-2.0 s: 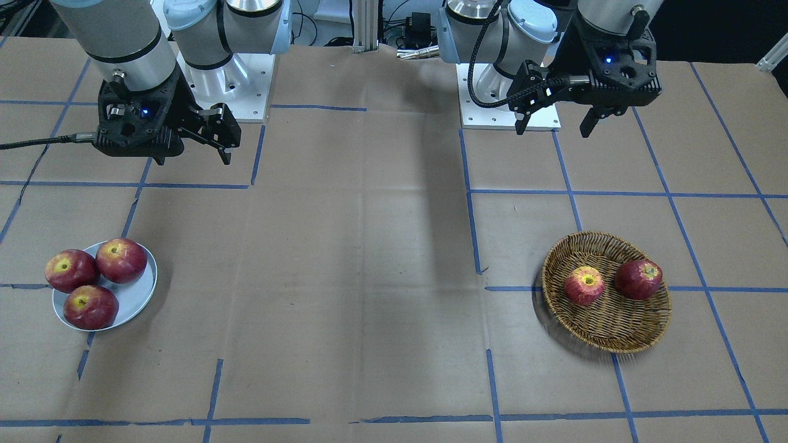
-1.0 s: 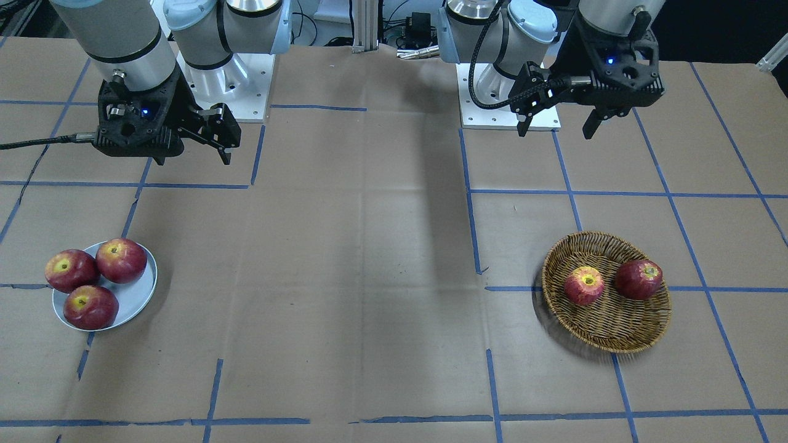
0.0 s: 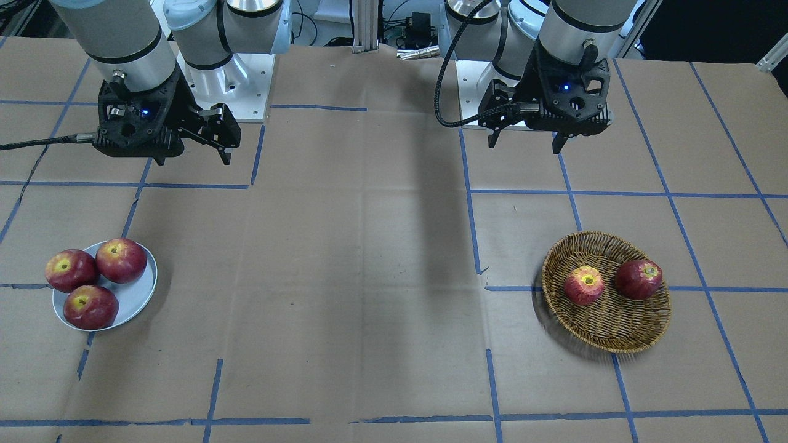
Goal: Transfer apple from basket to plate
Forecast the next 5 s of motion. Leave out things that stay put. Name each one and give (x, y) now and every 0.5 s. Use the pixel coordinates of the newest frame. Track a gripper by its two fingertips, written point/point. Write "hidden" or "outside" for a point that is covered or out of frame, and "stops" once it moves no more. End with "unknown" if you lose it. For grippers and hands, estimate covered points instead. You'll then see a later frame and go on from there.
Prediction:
robot's left gripper: (551, 149)/(493, 144) (554, 170)/(498, 160) (593, 210)/(541, 196) (617, 259)/(569, 241) (611, 286)/(567, 264) (608, 295)/(566, 273) (602, 298)/(561, 277) (592, 297)/(564, 282) (593, 301)/(566, 288) (501, 288)/(474, 280) (405, 285)/(379, 281)

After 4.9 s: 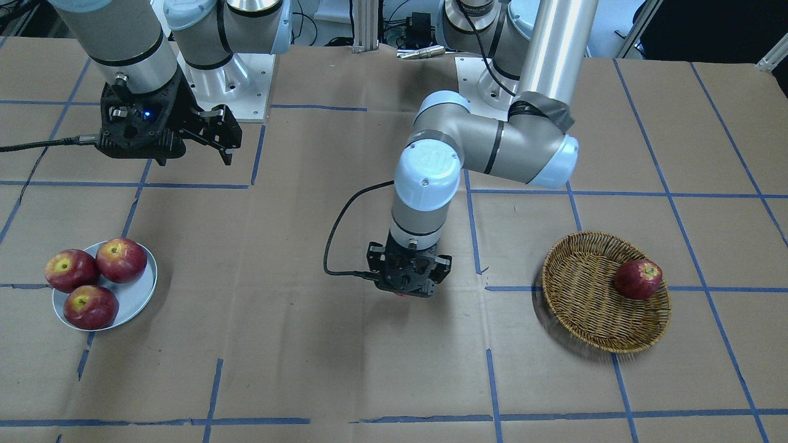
robot's left gripper: (417, 284)/(391, 279) (373, 290)/(348, 286) (370, 298)/(345, 293) (378, 293)/(342, 286) (400, 274)/(352, 266) (487, 220)/(429, 210) (536, 191)/(478, 184) (565, 176)/(505, 172) (539, 158)/(482, 150) (543, 138)/(484, 131) (543, 140)/(485, 133)
robot's right gripper: (227, 161)/(168, 161) (227, 161)/(168, 161) (227, 161)/(168, 161) (227, 161)/(168, 161) (228, 161)/(169, 161) (228, 161)/(169, 161) (230, 164)/(170, 164) (307, 194)/(247, 193) (378, 246)/(324, 244) (382, 275)/(334, 273) (381, 290)/(336, 288)

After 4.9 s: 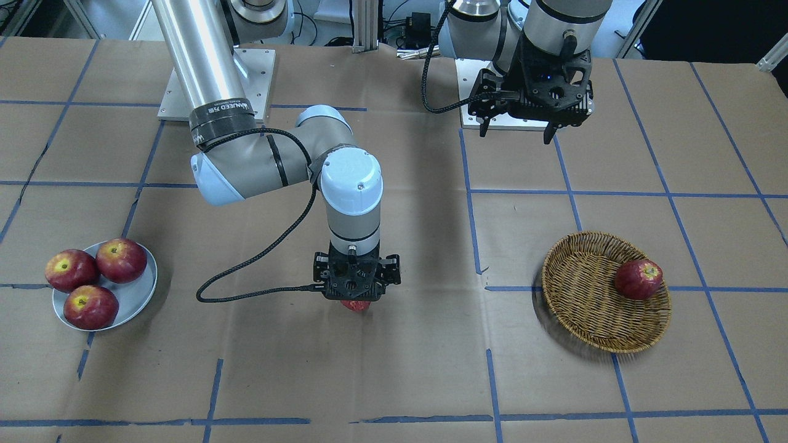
red-yellow apple: (357, 290) (347, 283) (336, 276) (326, 269) (237, 254) (139, 239) (50, 226) (59, 239) (68, 251) (75, 260) (79, 263)
robot's right gripper: (381, 288)/(335, 286) (378, 293)/(335, 291) (368, 296)/(341, 295) (348, 274)/(318, 272) (253, 253)/(219, 252) (137, 236)/(101, 237) (78, 228)/(43, 232) (90, 238)/(57, 241) (93, 254)/(60, 258) (99, 262)/(67, 266) (102, 263)/(71, 267)

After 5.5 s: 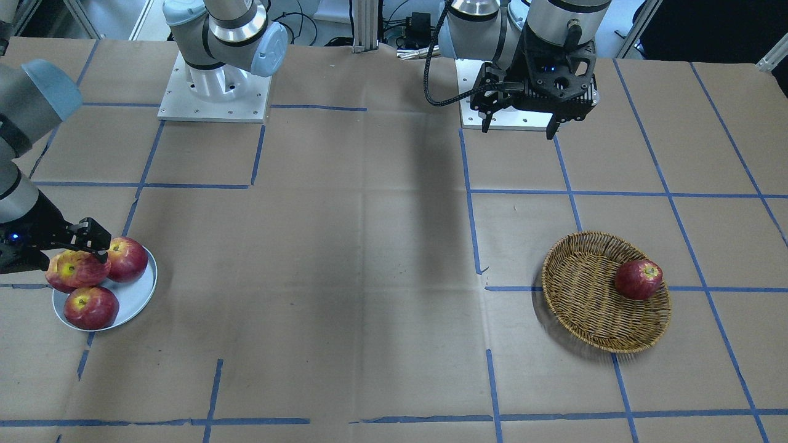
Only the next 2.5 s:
robot's right gripper: (103, 260)/(49, 267) (85, 250)/(24, 257) (135, 201)/(73, 205) (217, 167)/(157, 164) (224, 162)/(162, 158) (224, 160)/(162, 157)

